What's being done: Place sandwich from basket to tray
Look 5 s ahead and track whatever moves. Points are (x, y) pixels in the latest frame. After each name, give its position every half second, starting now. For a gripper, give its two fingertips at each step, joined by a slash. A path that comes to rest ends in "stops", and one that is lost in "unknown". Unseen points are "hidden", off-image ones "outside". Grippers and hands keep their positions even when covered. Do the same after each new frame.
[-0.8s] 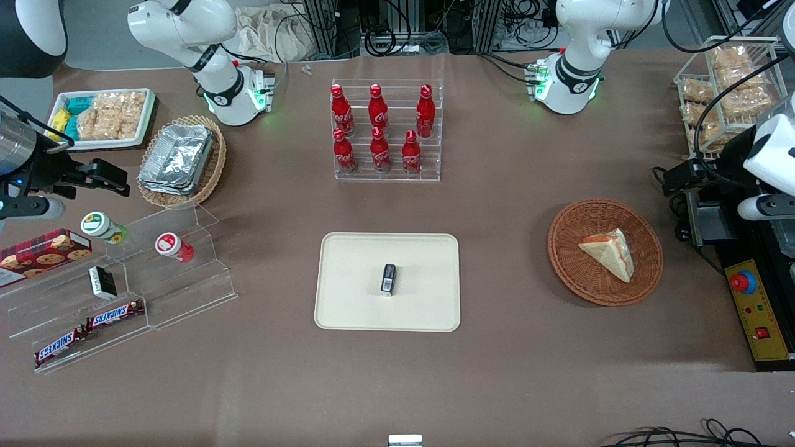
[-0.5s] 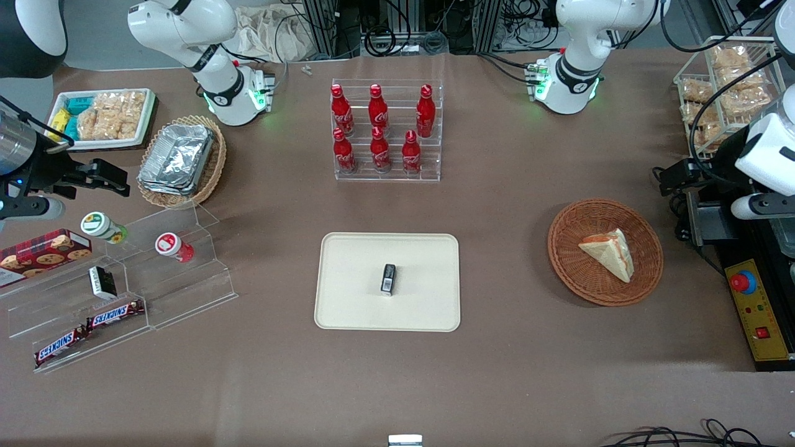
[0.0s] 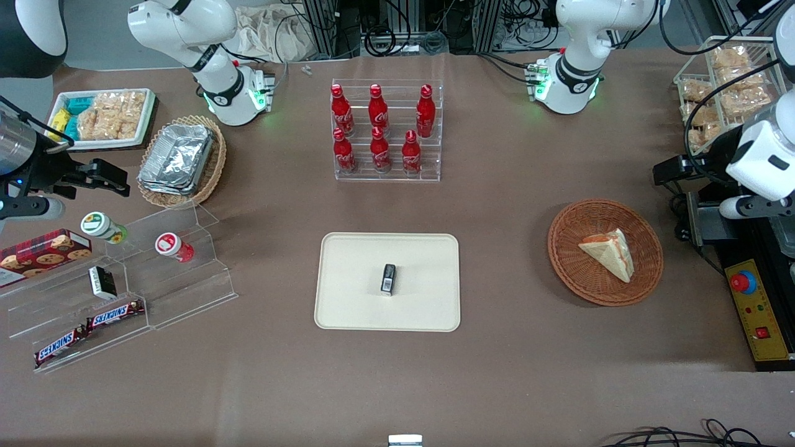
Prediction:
triangular wrapped sandwich: (610, 253) (610, 253) (610, 253) (610, 253) (626, 249) (572, 238) hidden hidden hidden hidden hidden
gripper: (658, 190)/(707, 185) (655, 230)/(695, 215) (620, 268)/(644, 242) (602, 265)/(622, 242) (621, 256)/(632, 246) (574, 233)/(582, 231) (483, 239)/(491, 239) (444, 255)/(451, 256) (444, 269)/(453, 270) (440, 282)/(475, 285) (531, 260)/(575, 258)

